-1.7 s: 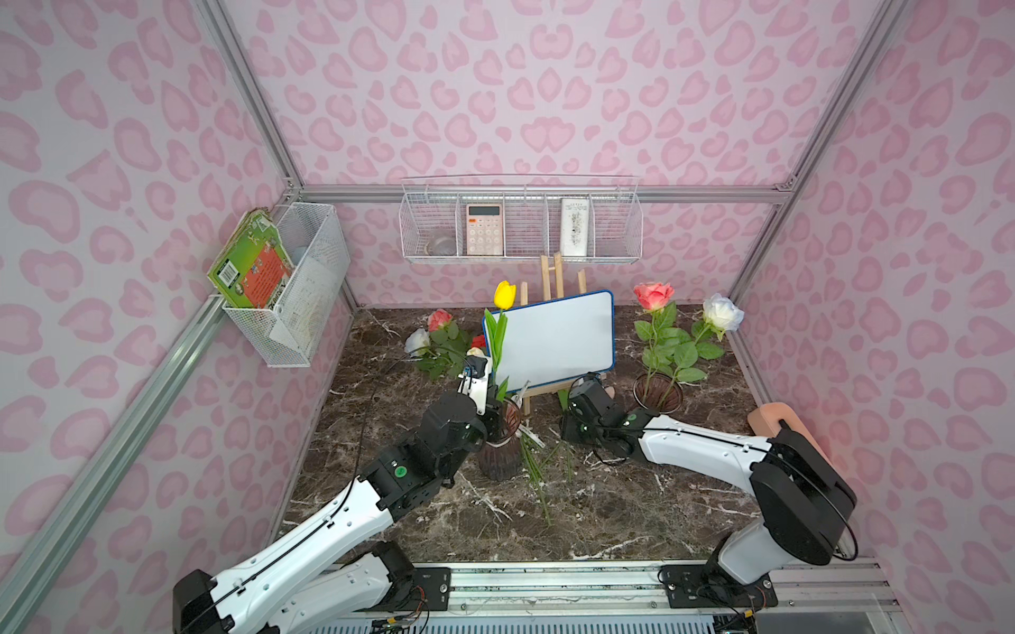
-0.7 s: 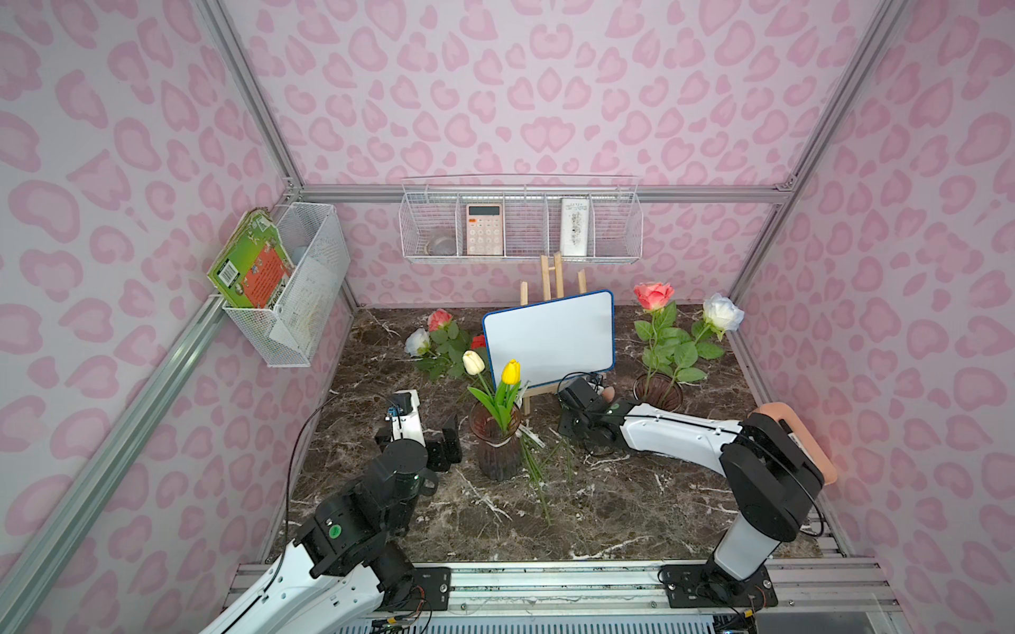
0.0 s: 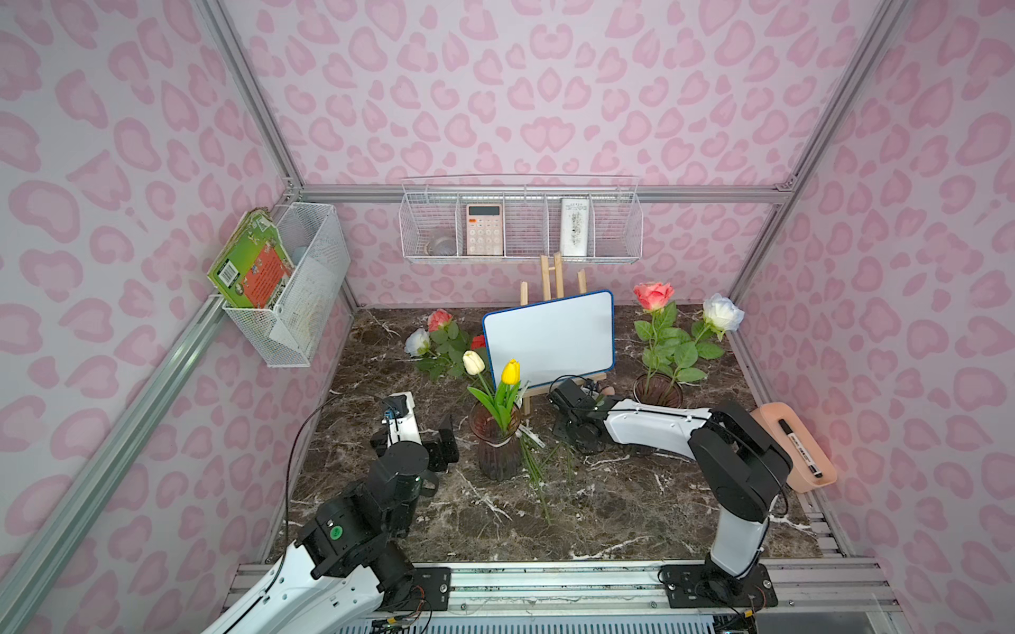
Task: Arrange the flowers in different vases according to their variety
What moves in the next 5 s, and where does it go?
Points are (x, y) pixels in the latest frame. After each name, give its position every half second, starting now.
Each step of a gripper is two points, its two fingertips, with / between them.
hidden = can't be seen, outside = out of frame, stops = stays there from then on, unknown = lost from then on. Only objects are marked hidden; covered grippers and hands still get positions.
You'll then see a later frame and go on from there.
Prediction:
pale pink tulip: (565, 415) (565, 412) (565, 409) (529, 374) (493, 338) (470, 316) (471, 330) (478, 371) (476, 392) (473, 409) (473, 409)
blue-framed whiteboard: (550, 341) (539, 338) (528, 334) (474, 342) (421, 350) (389, 355) stops
wooden easel: (555, 330) (543, 327) (531, 325) (515, 327) (498, 329) (489, 330) stops
robot's left gripper: (407, 422)/(449, 415) (405, 423)/(449, 415) (401, 425)/(447, 416) (401, 426)/(446, 417) (404, 425)/(451, 415) (394, 427)/(439, 413) (390, 429)/(435, 415) (391, 430)/(436, 415) (387, 429)/(433, 414) (385, 420)/(427, 399) (405, 395)/(434, 372)
robot's right gripper: (565, 429)/(571, 431) (568, 418)/(569, 419) (571, 394)/(572, 394) (594, 373)/(595, 373) (525, 364)/(525, 364) (475, 353)/(476, 352) (477, 349)/(477, 349) (477, 378)/(482, 374) (502, 389)/(520, 371) (567, 377)/(587, 368) (534, 349)/(553, 343)

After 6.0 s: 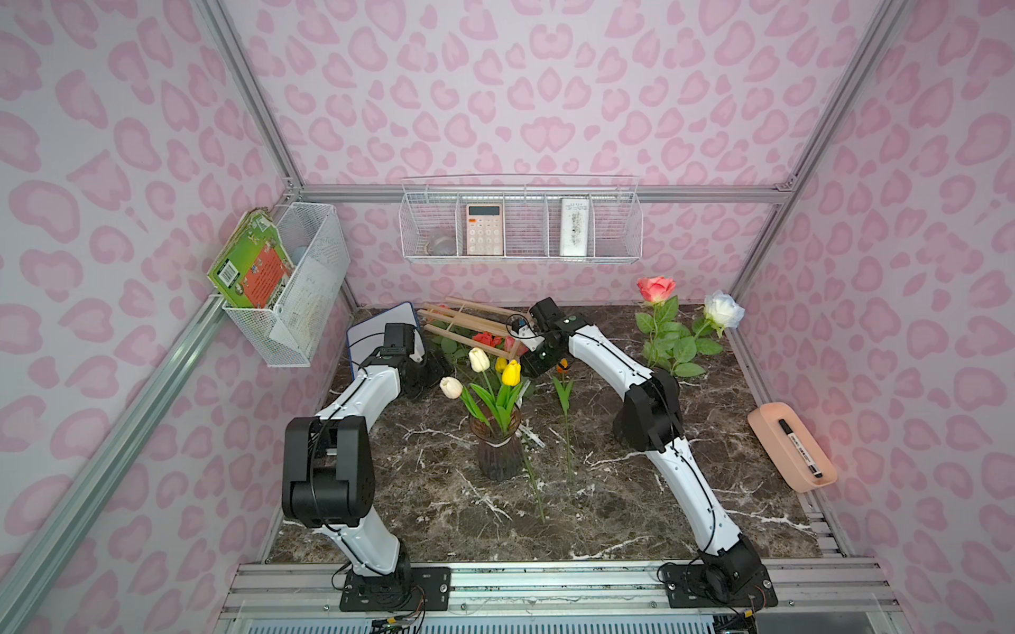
wooden easel: (485, 330) (486, 330) (486, 330) (487, 330) (487, 330) (493, 328) (496, 321) (495, 313) (490, 321) (514, 390) (521, 397)
robot's left gripper: (429, 384)/(452, 365) (431, 385)/(453, 366) (432, 386)/(453, 367) (432, 386)/(453, 368) (432, 386)/(453, 368) (432, 386)/(453, 368) (429, 383)/(451, 365) (416, 378)/(440, 359) (370, 374)/(402, 354) (374, 379)/(405, 359) (391, 397)/(420, 376)
robot's right gripper: (523, 373)/(535, 365) (524, 372)/(530, 366) (524, 370)/(529, 366) (521, 374)/(531, 367) (521, 369)/(527, 364) (520, 372)/(521, 371) (526, 356)/(530, 353) (536, 359)/(540, 357) (538, 333)/(540, 330) (601, 278)/(601, 277) (554, 332)/(565, 325)

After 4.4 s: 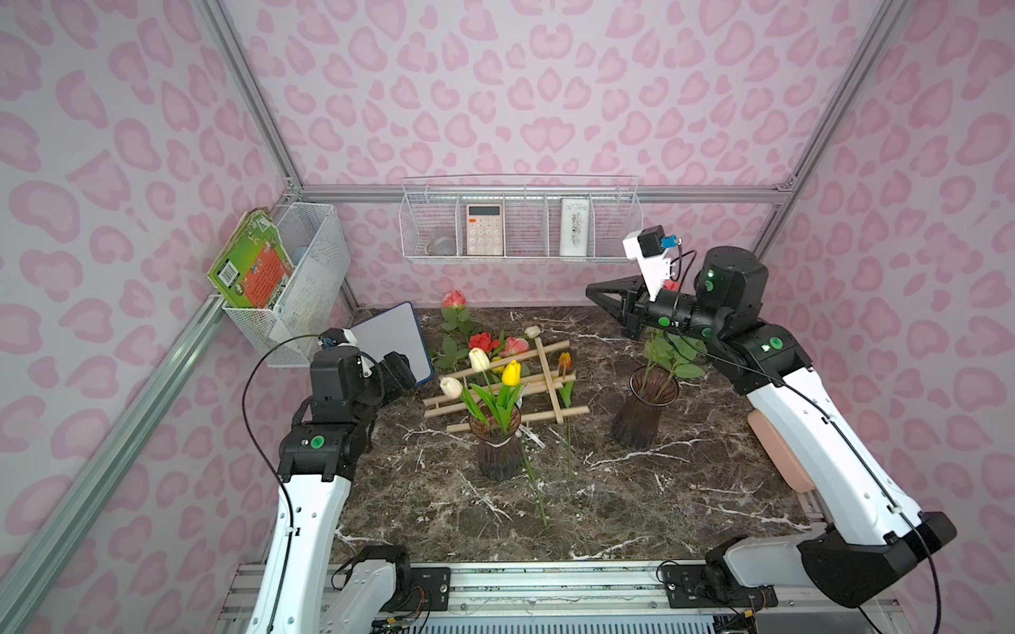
wooden easel: (511, 387) (521, 397) (520, 398) (515, 397) (522, 324) (610, 273) (750, 248) (779, 284) (736, 339) (717, 358) (712, 358)
robot's left gripper: (371, 378)/(403, 358) (387, 391)/(417, 370) (391, 409)/(420, 385) (390, 410)/(419, 386) (373, 395)/(404, 370) (353, 395)/(388, 368) (367, 398)/(401, 373) (383, 405)/(414, 381) (401, 399)/(429, 376) (410, 388)/(436, 371) (391, 404)/(417, 387)
robot's right gripper: (588, 290)/(589, 289) (558, 315)/(565, 309) (549, 388)/(567, 381) (554, 402)/(562, 399) (560, 348)/(565, 348) (641, 245)/(645, 247) (800, 264)/(803, 270) (785, 336)/(788, 342) (746, 347)/(758, 366) (743, 317)/(768, 347) (708, 313)/(745, 333)

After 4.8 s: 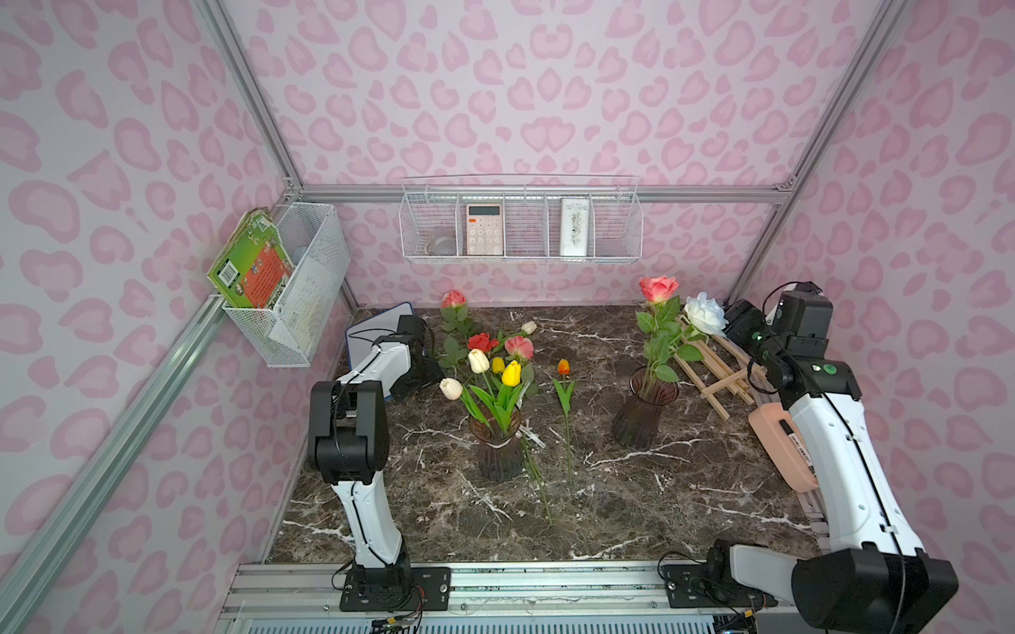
orange tulip: (565, 398) (565, 398) (565, 398) (565, 398) (565, 398) (565, 398) (565, 398) (565, 398) (566, 398) (561, 376) (543, 321)
leafy pink rose: (655, 333) (672, 339) (665, 334) (699, 357) stops
white rose: (680, 349) (671, 358) (652, 361) (620, 339) stops
robot's left gripper: (404, 392)/(432, 377) (370, 419)/(393, 399) (387, 403)/(415, 382) (382, 395)/(413, 379) (362, 414)/(391, 396) (387, 402)/(417, 383) (402, 412)/(432, 393) (408, 432)/(439, 414) stops
robot's right gripper: (725, 310)/(757, 335) (722, 316)/(765, 333) (617, 361)/(649, 353) (562, 419)/(594, 407) (560, 404)/(593, 394) (560, 407)/(587, 396) (573, 438)/(593, 433) (564, 431)/(577, 428) (564, 422)/(565, 422) (571, 400)/(572, 400) (549, 355)/(550, 355)

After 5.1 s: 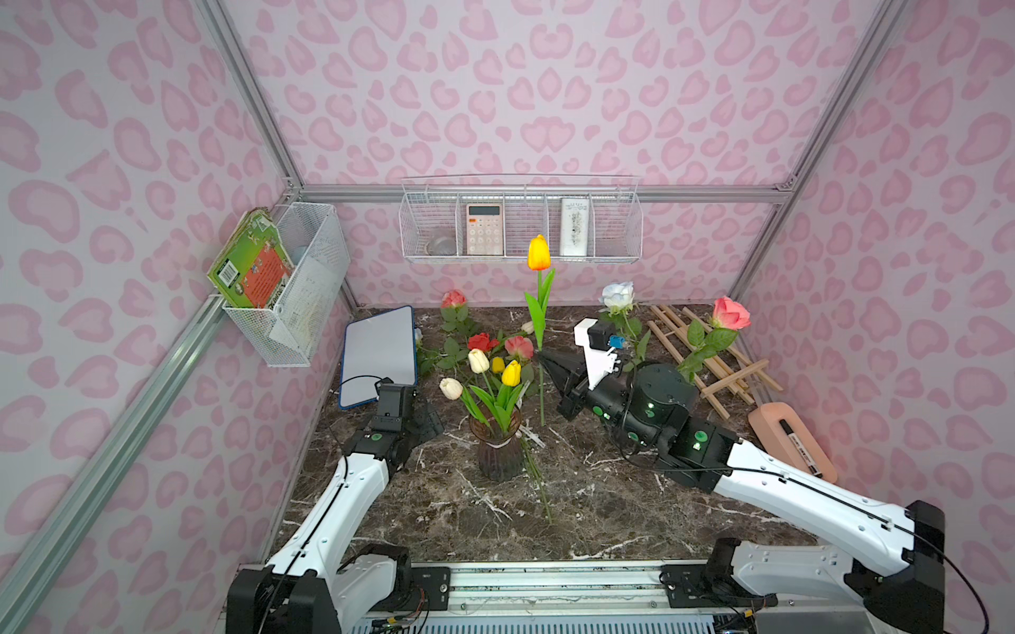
orange tulip: (539, 311) (492, 320) (484, 415) (481, 423) stops
long-stemmed pink rose: (527, 412) (527, 412) (527, 412) (527, 412) (527, 412) (527, 412) (527, 412) (549, 391) (551, 351) (545, 289) (559, 237)
robot's left gripper: (402, 433)/(434, 415) (401, 434)/(433, 416) (402, 434)/(434, 416) (403, 433)/(434, 416) (403, 433)/(434, 416) (402, 432)/(434, 415) (402, 431)/(434, 414) (402, 430)/(434, 413) (402, 428)/(434, 410) (403, 398)/(436, 378) (449, 331)/(477, 321)
robot's right gripper: (540, 355)/(540, 354) (494, 355)/(495, 354) (479, 395)/(490, 377) (546, 394)/(563, 382) (551, 478)/(565, 471) (539, 512)/(556, 503) (550, 501)/(561, 496) (581, 483)/(583, 482) (570, 449)/(572, 448) (571, 419)/(573, 418) (576, 396)/(577, 395)

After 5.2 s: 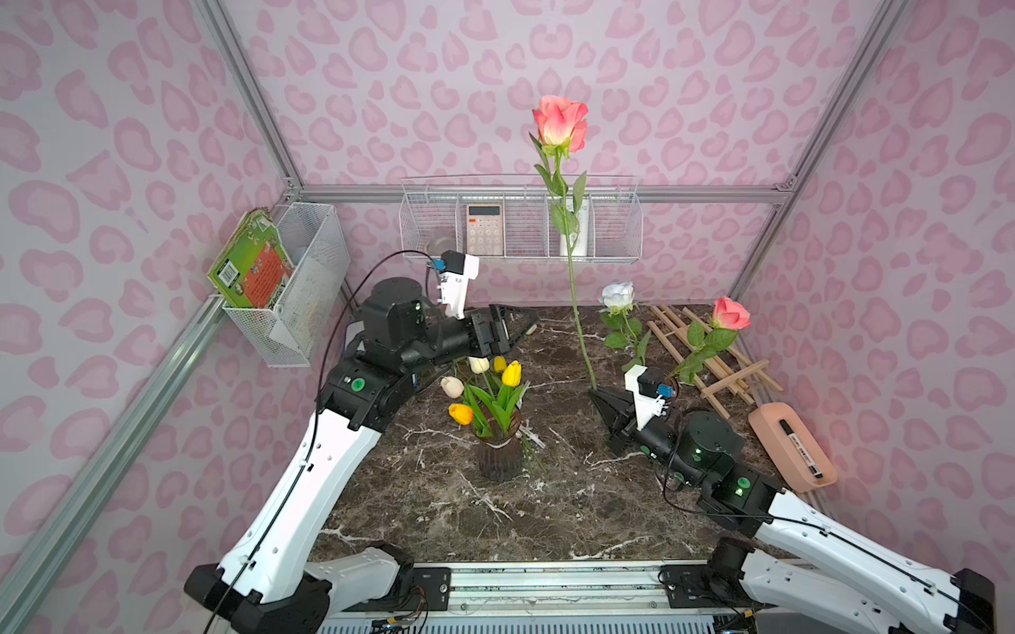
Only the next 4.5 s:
long-stemmed pink rose: (568, 223) (592, 233) (618, 233) (645, 233) (673, 251) (706, 324) stops
robot's left gripper: (506, 314)/(532, 313) (586, 300)/(604, 303) (614, 291)/(615, 291) (637, 268)/(639, 268) (660, 279)/(662, 280) (629, 282)/(667, 300) (475, 320)/(520, 327) (426, 367)/(460, 354) (456, 381)/(472, 375) (473, 372)/(483, 369)
robot's right gripper: (589, 392)/(590, 391) (606, 402)/(608, 401) (619, 406)/(621, 404) (681, 405)/(719, 407) (683, 405)/(723, 412) (635, 407)/(675, 404) (577, 412)/(613, 399) (565, 390)/(600, 382) stops

